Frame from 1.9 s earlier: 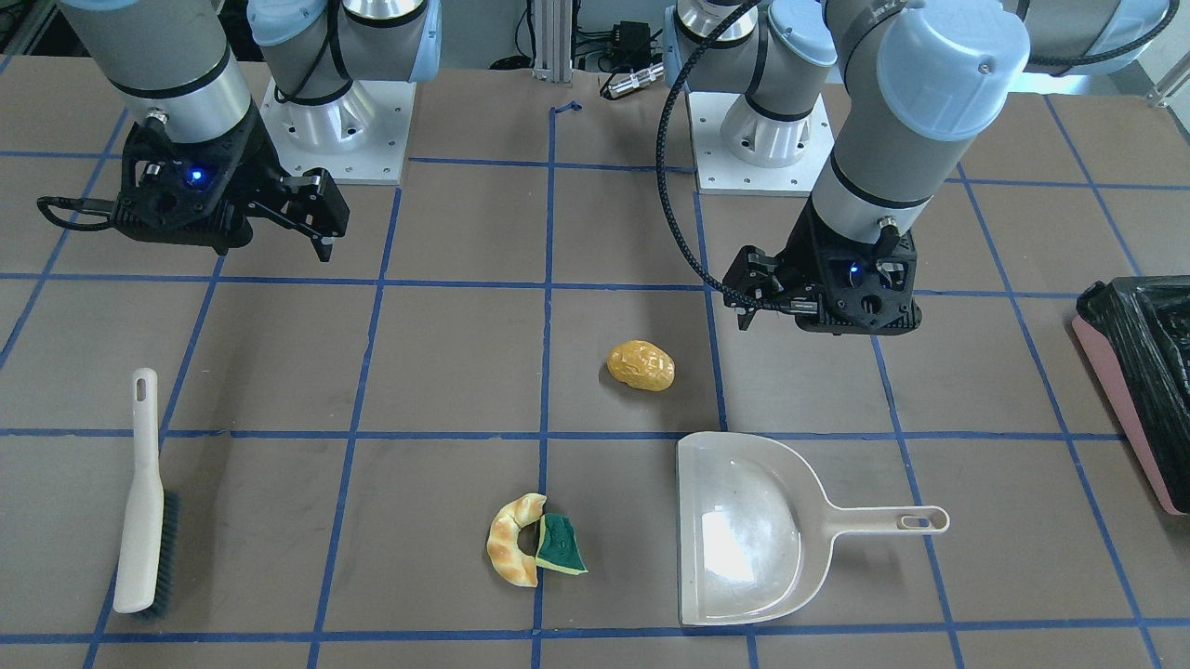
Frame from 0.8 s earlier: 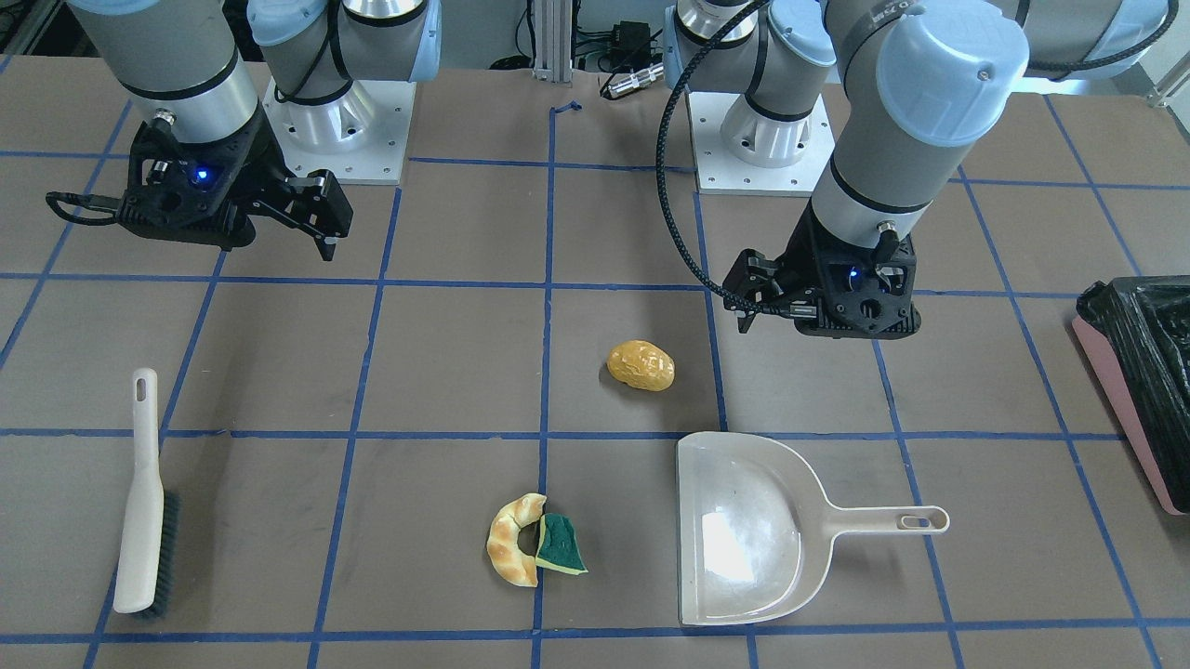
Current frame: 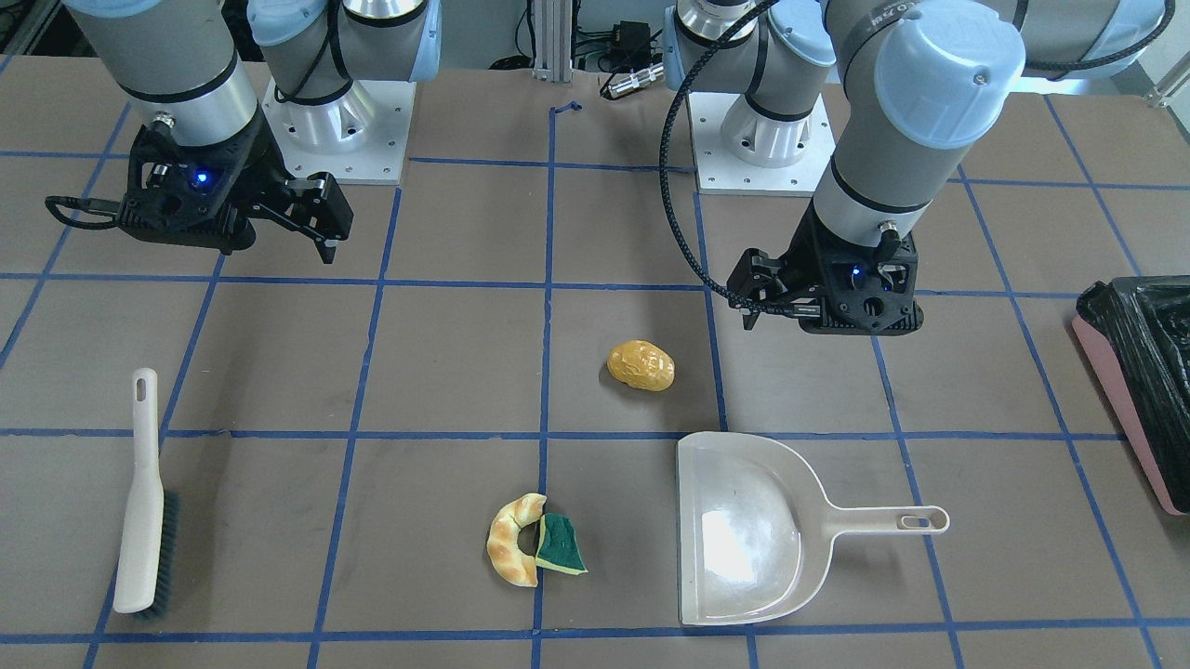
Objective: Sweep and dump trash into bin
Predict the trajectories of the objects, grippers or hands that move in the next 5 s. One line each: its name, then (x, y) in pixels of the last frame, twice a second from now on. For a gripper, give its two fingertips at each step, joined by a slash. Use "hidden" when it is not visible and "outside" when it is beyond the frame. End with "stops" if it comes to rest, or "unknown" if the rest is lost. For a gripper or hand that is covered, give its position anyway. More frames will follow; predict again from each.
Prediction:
robot's left gripper: (835, 327)/(751, 326) (884, 323)/(813, 354) (917, 345)/(874, 402) (908, 375)/(886, 443) (923, 433)/(919, 509) (925, 486)/(930, 569) (904, 495)/(914, 574) (882, 495)/(892, 570) (868, 483)/(877, 549) (867, 497)/(875, 546) (870, 515)/(875, 541)
robot's right gripper: (328, 258)/(237, 249) (328, 265)/(236, 257) (304, 273)/(208, 270) (278, 313)/(183, 310) (227, 350)/(136, 355) (217, 372)/(132, 383) (177, 365)/(94, 382) (163, 388)/(80, 403) (189, 383)/(117, 397) (190, 392)/(117, 406) (187, 408)/(115, 420)

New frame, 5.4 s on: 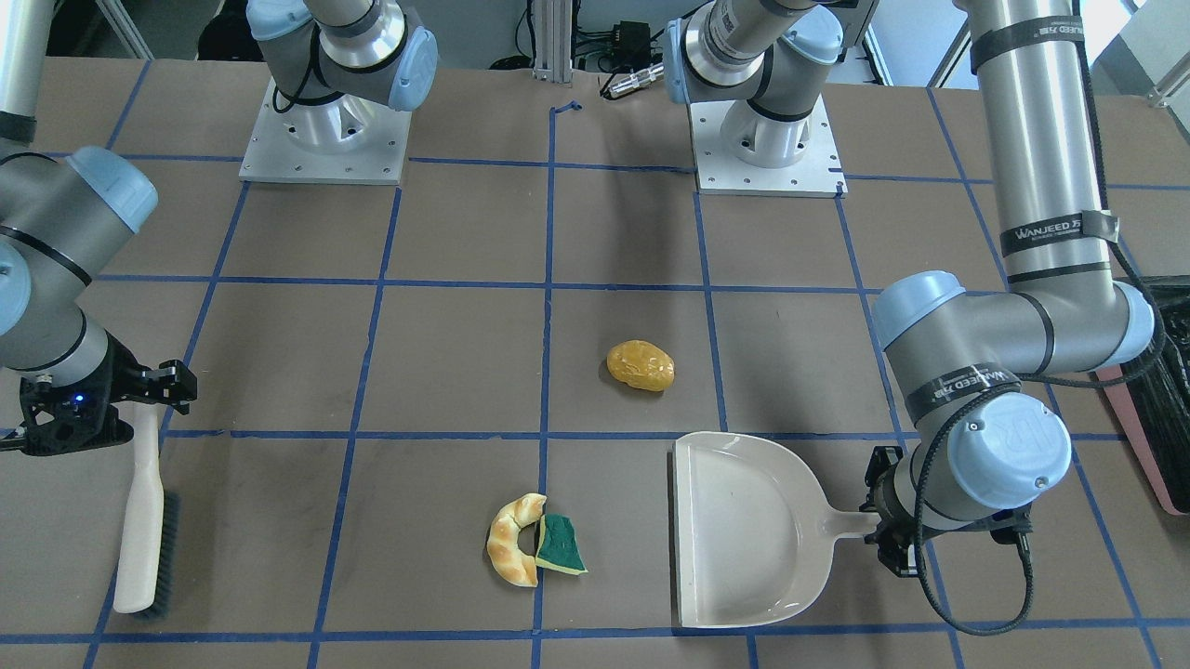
white hand brush: (143, 502) (143, 502) (143, 502) (147, 500) (166, 502) (186, 504) (286, 501) (386, 499) (444, 496) (484, 495) (515, 497)
white dustpan: (772, 530) (778, 529) (784, 527) (772, 517) (746, 536) (720, 557) (703, 552) (686, 546) stops
curved croissant: (513, 539) (513, 539) (513, 539) (513, 539) (513, 539) (513, 539) (513, 539) (513, 539) (509, 536) (519, 538) (555, 549)
green and yellow sponge piece: (560, 544) (560, 544) (560, 544) (560, 544) (560, 544) (560, 544) (560, 544) (560, 544) (560, 544) (569, 549) (595, 560)
robot's left gripper: (867, 513)/(872, 539) (869, 514)/(875, 541) (884, 508)/(889, 534) (873, 495)/(879, 522) (851, 510)/(857, 538) (820, 531)/(825, 559) (796, 531)/(799, 559) (781, 530)/(784, 558) stops
robot's right gripper: (185, 407)/(115, 417) (181, 408)/(123, 417) (176, 410)/(129, 417) (164, 413)/(141, 416) (161, 410)/(138, 413) (217, 409)/(195, 411) (298, 410)/(276, 410) (408, 404)/(386, 404) (484, 406)/(464, 406) (499, 410)/(480, 409) (534, 415)/(515, 413)

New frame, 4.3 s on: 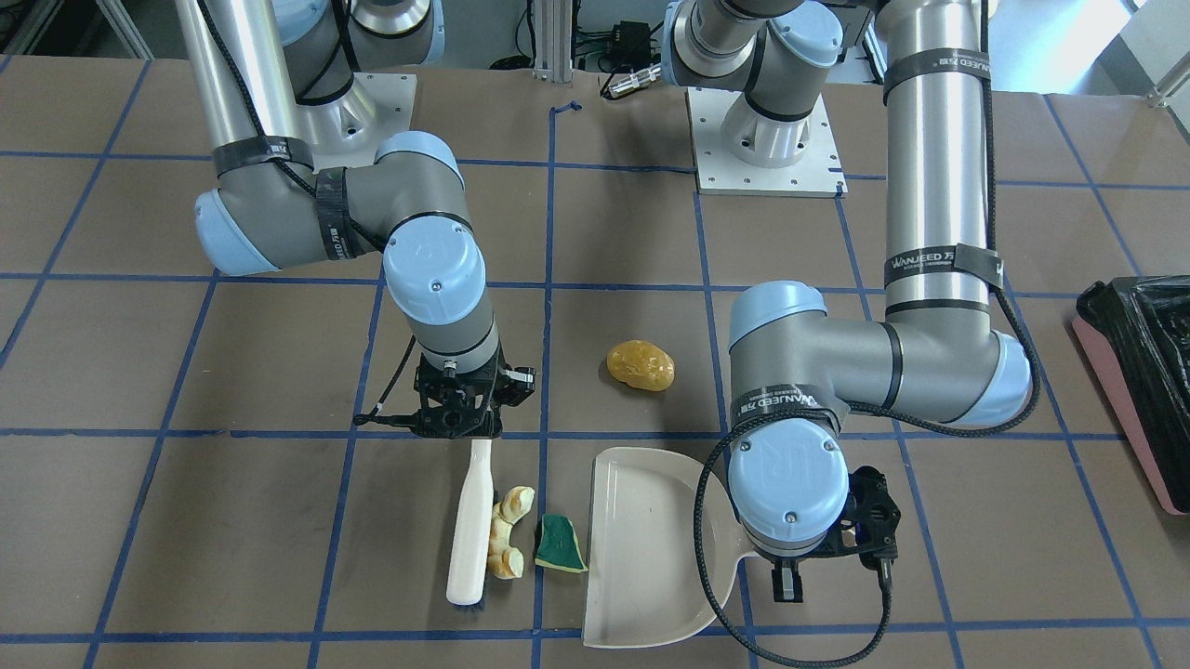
white hand brush: (472, 494) (503, 497) (537, 496) (575, 489) (613, 482) (578, 488) (527, 495) (511, 470) (517, 423) (523, 376) (546, 351)
white dustpan: (682, 544) (682, 544) (682, 544) (679, 544) (677, 543) (701, 539) (730, 535) (753, 505) (771, 457) (789, 410) (793, 383)
curved croissant: (506, 533) (541, 544) (577, 550) (614, 546) (650, 542) (677, 537) (702, 533) (724, 504) (744, 459) (764, 414) (768, 389)
green and yellow sponge piece: (560, 544) (585, 556) (612, 564) (642, 566) (672, 568) (702, 566) (733, 563) (758, 531) (779, 482) (800, 433) (803, 406)
robot's left gripper: (780, 530)/(783, 557) (779, 530)/(782, 557) (779, 530)/(782, 557) (778, 530)/(781, 557) (776, 530)/(779, 557) (774, 528)/(775, 556) (825, 526)/(827, 555) (888, 513)/(890, 541) (910, 449)/(912, 475) (907, 382)/(913, 406) (871, 341)/(878, 363)
robot's right gripper: (496, 409)/(476, 408) (514, 413)/(495, 411) (568, 410)/(549, 409) (614, 394)/(595, 393) (638, 385)/(618, 384) (626, 398)/(605, 397) (570, 389)/(548, 387) (524, 373)/(504, 371) (505, 317)/(485, 315) (547, 277)/(528, 273) (583, 262)/(565, 258)

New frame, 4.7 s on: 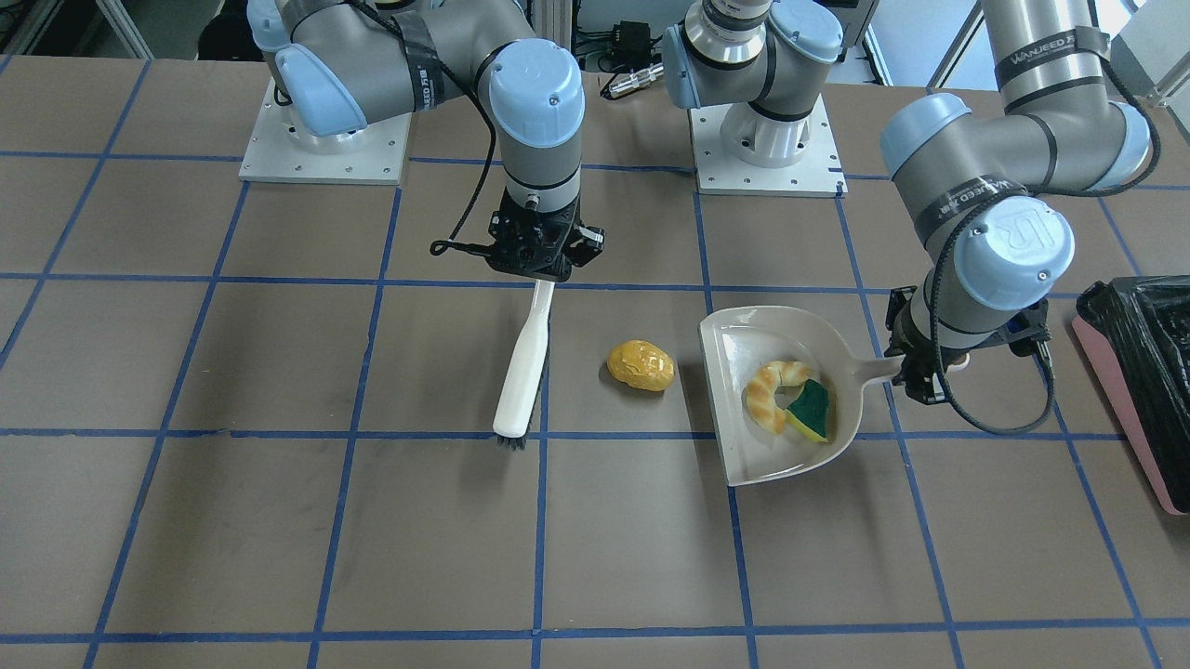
white hand brush: (526, 355) (562, 348) (598, 340) (634, 333) (655, 335) (676, 339) (697, 342) (684, 324) (659, 305) (603, 317) (508, 377)
white dustpan: (798, 388) (789, 379) (779, 369) (770, 359) (755, 363) (740, 367) (725, 371) (716, 372) (731, 373) (798, 362) (911, 328)
curved croissant: (773, 394) (763, 385) (753, 377) (742, 368) (737, 367) (732, 366) (728, 364) (714, 362) (720, 363) (778, 353) (887, 319)
green and yellow sponge piece: (809, 411) (797, 402) (786, 392) (774, 383) (764, 378) (753, 373) (743, 369) (735, 368) (749, 370) (814, 360) (924, 326)
yellow potato-like lump: (640, 366) (653, 368) (666, 370) (680, 372) (695, 381) (711, 392) (727, 402) (721, 404) (734, 407) (801, 396) (915, 364)
robot's left gripper: (891, 358)/(898, 382) (859, 338)/(864, 359) (848, 335)/(853, 356) (850, 336)/(855, 357) (834, 340)/(839, 360) (819, 342)/(823, 363) (806, 347)/(809, 368) (798, 354)/(801, 375) (814, 359)/(816, 380) (882, 364)/(884, 386) (998, 351)/(1001, 374)
robot's right gripper: (560, 270)/(542, 267) (597, 253)/(580, 250) (607, 245)/(589, 243) (642, 255)/(625, 254) (686, 263)/(669, 262) (719, 261)/(701, 260) (713, 263)/(695, 263) (693, 250)/(675, 249) (678, 216)/(659, 214) (636, 222)/(616, 220) (555, 280)/(533, 279)

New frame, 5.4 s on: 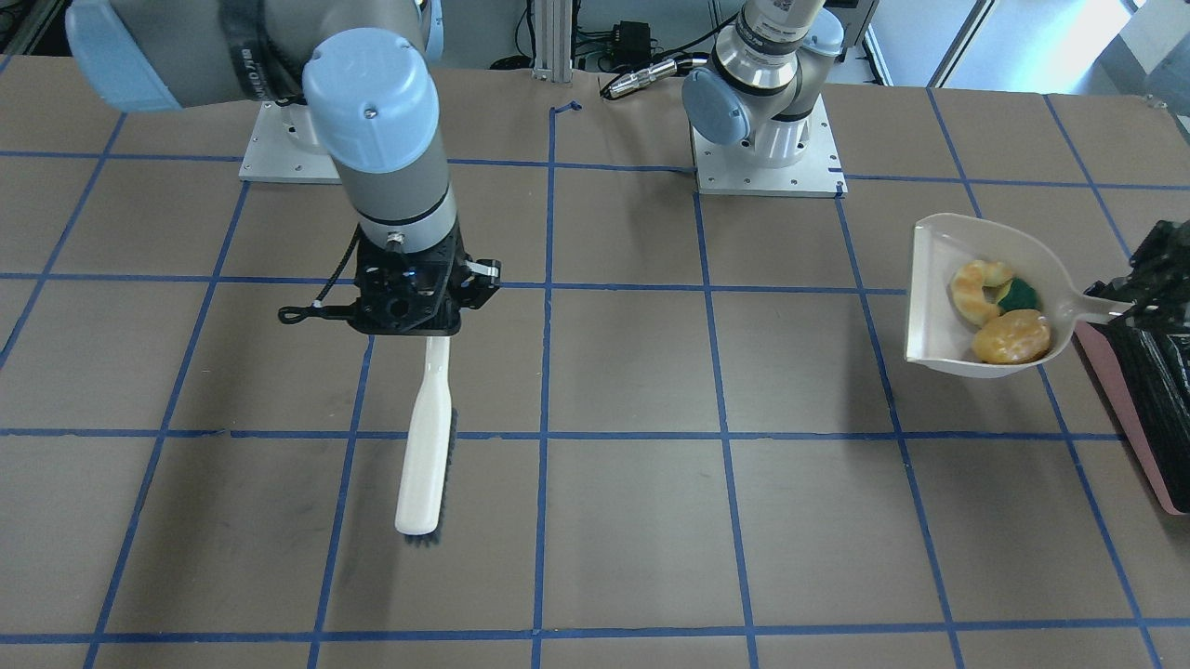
white hand brush: (428, 427) (321, 452) (215, 477) (135, 493) (147, 482) (136, 485) (124, 488) (129, 493) (131, 494) (136, 493) (142, 492)
robot's left gripper: (1109, 308)/(1111, 330) outside outside outside outside outside outside outside outside outside outside
robot's right gripper: (459, 315)/(435, 315) (335, 336)/(311, 336) (222, 373)/(198, 372) (179, 402)/(155, 400) (177, 390)/(154, 391) (158, 393)/(135, 393) (156, 398)/(133, 398) (167, 404)/(145, 404) stops

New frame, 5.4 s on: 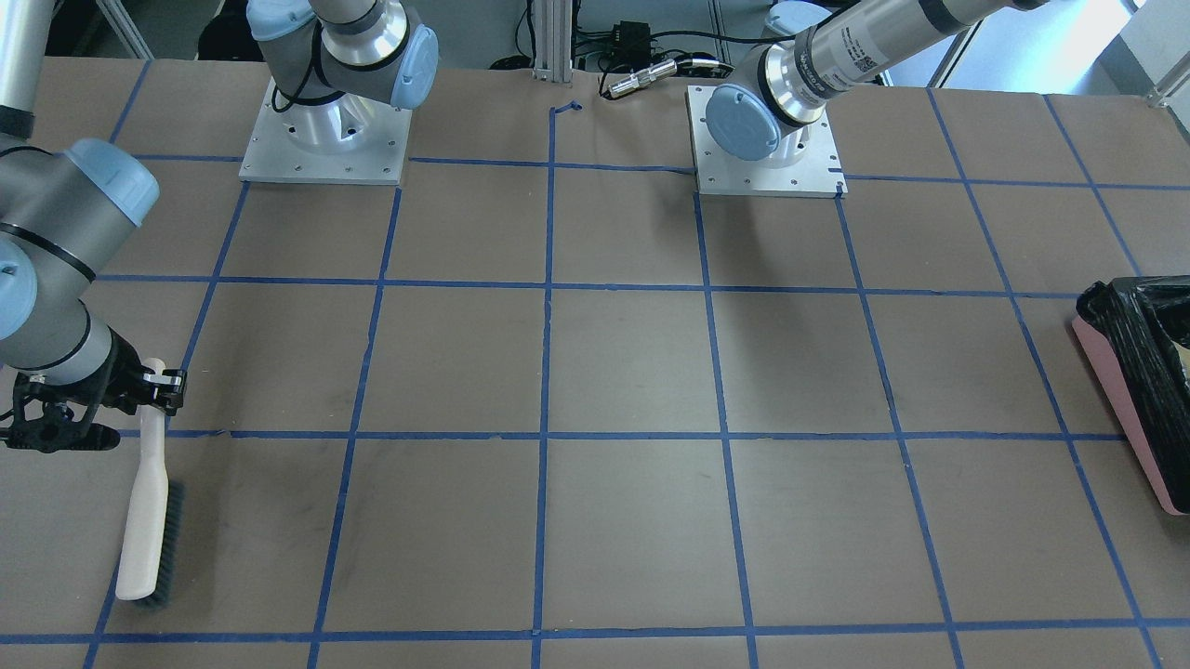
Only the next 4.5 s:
white dustpan: hidden hidden (1186, 288) (1141, 293) (1029, 388) (913, 488) (835, 561) (806, 595) (791, 564) (777, 537)
robot's left gripper: outside outside outside outside (1152, 394)/(1164, 426) (1014, 480)/(1022, 512) (945, 540)/(954, 571) (911, 565)/(921, 594) (879, 537)/(885, 565) (877, 521)/(880, 549)
robot's right gripper: (172, 408)/(136, 407) (174, 412)/(116, 410) (159, 422)/(75, 418) (147, 402)/(58, 396) (136, 374)/(41, 370) (231, 365)/(131, 369) (283, 313)/(181, 324) (291, 266)/(189, 279) (311, 257)/(211, 270) (323, 257)/(223, 268)

